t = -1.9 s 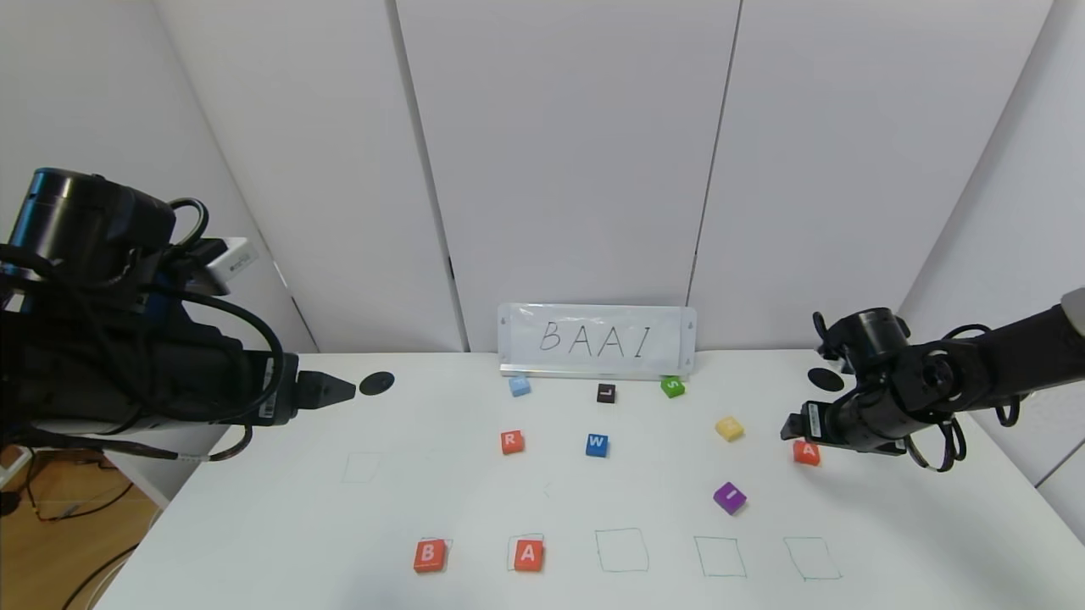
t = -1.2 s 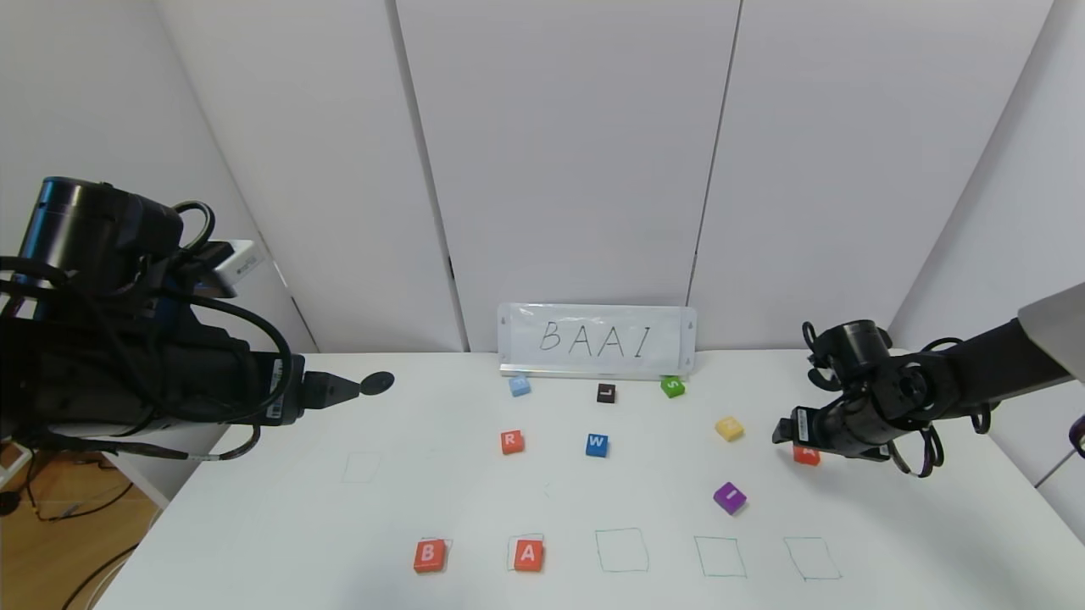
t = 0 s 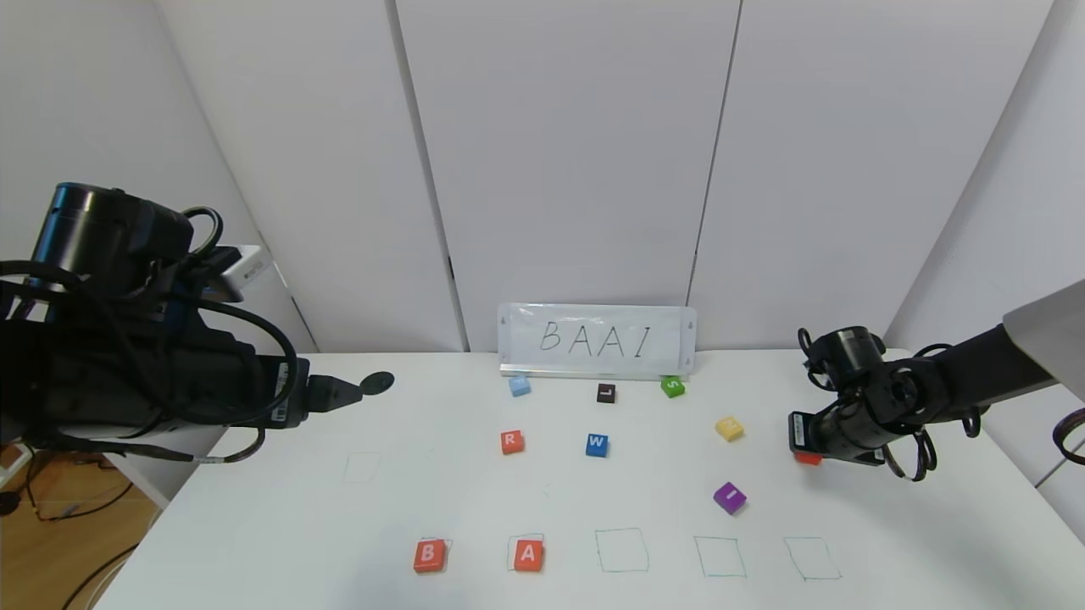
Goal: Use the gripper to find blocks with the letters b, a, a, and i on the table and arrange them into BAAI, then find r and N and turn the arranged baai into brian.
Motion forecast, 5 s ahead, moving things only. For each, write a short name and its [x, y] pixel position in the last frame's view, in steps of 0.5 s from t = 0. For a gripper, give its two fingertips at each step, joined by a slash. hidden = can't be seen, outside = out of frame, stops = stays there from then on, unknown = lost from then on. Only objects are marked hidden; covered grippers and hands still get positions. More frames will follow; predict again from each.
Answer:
robot's right gripper: [797, 455]/[828, 461] [803, 457]/[824, 461] [803, 453]/[824, 457] [783, 460]/[807, 463] [724, 471]/[748, 473] [678, 492]/[702, 493] [644, 517]/[669, 516] [624, 547]/[649, 544] [620, 561]/[643, 558] stops

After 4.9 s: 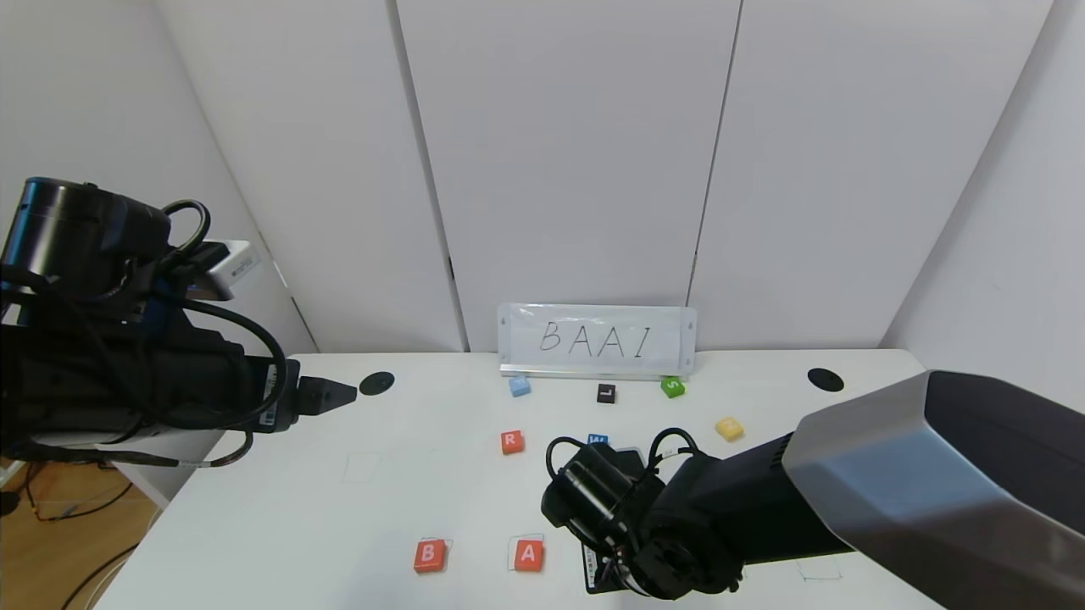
robot's right gripper: [616, 567]/[639, 564] [615, 561]/[638, 559] [609, 563]/[641, 560] [596, 551]/[657, 546] [622, 523]/[696, 517] [662, 515]/[739, 504] [663, 513]/[742, 501] [665, 521]/[742, 503] [734, 538]/[789, 496] [724, 535]/[775, 489] [709, 535]/[759, 493]

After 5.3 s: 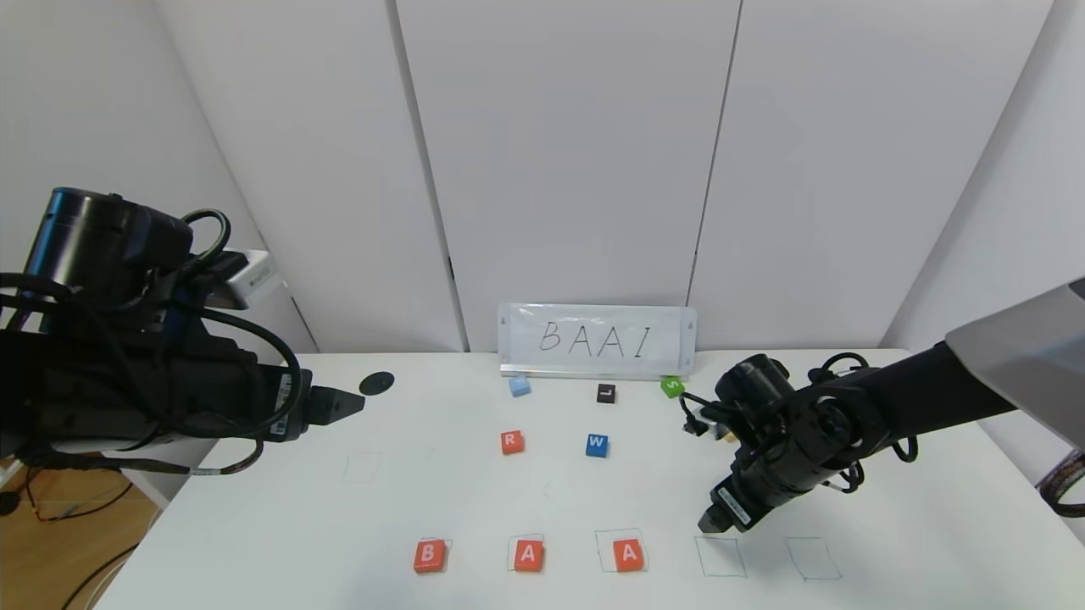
purple letter I block: hidden hidden hidden hidden hidden [726, 502] [727, 503] [735, 505] [731, 526] [731, 551] [726, 561]
robot's left gripper: [250, 394]/[354, 404] [251, 396]/[355, 406] [244, 399]/[349, 408] [257, 399]/[360, 411] [257, 400]/[360, 411] [258, 400]/[361, 411] [259, 400]/[361, 412] [255, 400]/[358, 412] [255, 405]/[358, 420] [255, 408]/[358, 425] [262, 414]/[364, 433]
robot's right gripper: [707, 535]/[756, 494] [707, 535]/[756, 495] [701, 519]/[752, 484] [702, 525]/[752, 489] [709, 522]/[746, 495] [720, 514]/[734, 504] [720, 514]/[734, 504] [735, 521]/[746, 506] [736, 546]/[738, 524] [740, 575]/[735, 549] [734, 585]/[727, 559]

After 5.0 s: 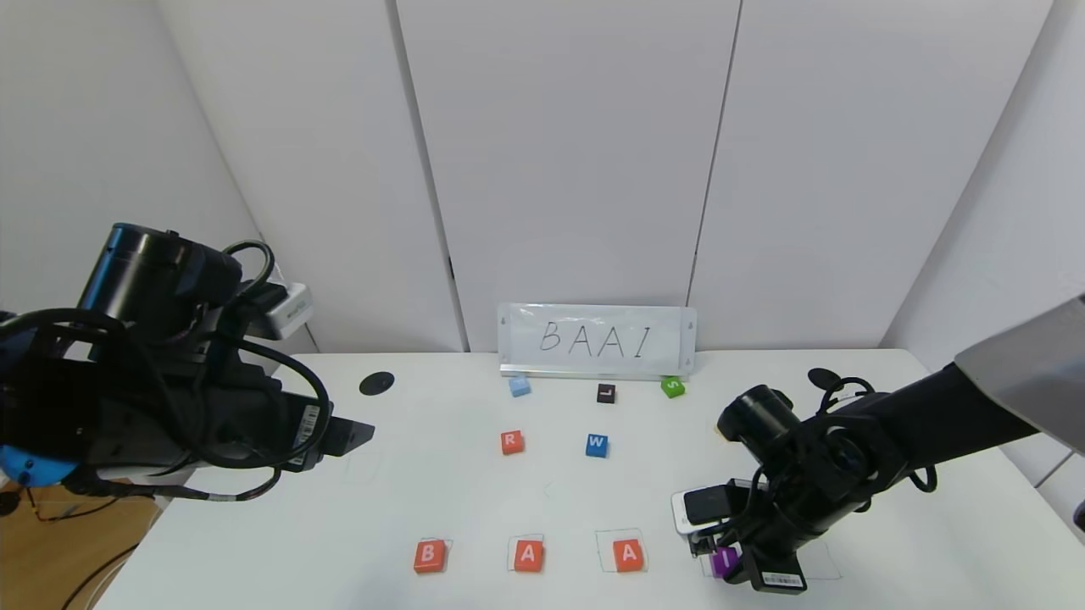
robot's right gripper: [734, 585]/[727, 559] [732, 588]/[726, 562] [732, 588]/[726, 562] [727, 570]/[720, 545] [733, 580]/[726, 555] [733, 582]/[725, 556] [736, 596]/[719, 540] [739, 597]/[717, 520] [726, 570]/[723, 488] [742, 505]/[798, 462] [800, 465]/[875, 437]

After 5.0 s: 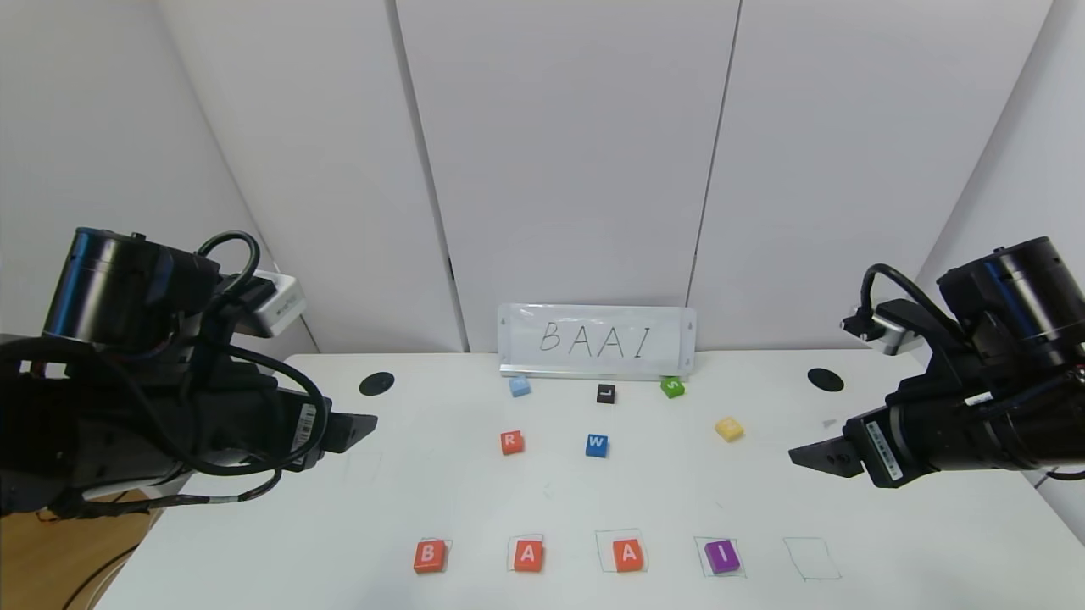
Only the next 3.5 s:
robot's left gripper: [263, 404]/[366, 423] [156, 389]/[279, 398] outside/[89, 371] outside outside outside outside outside
robot's right gripper: [800, 465]/[875, 437] [891, 403]/[994, 394] outside outside stops

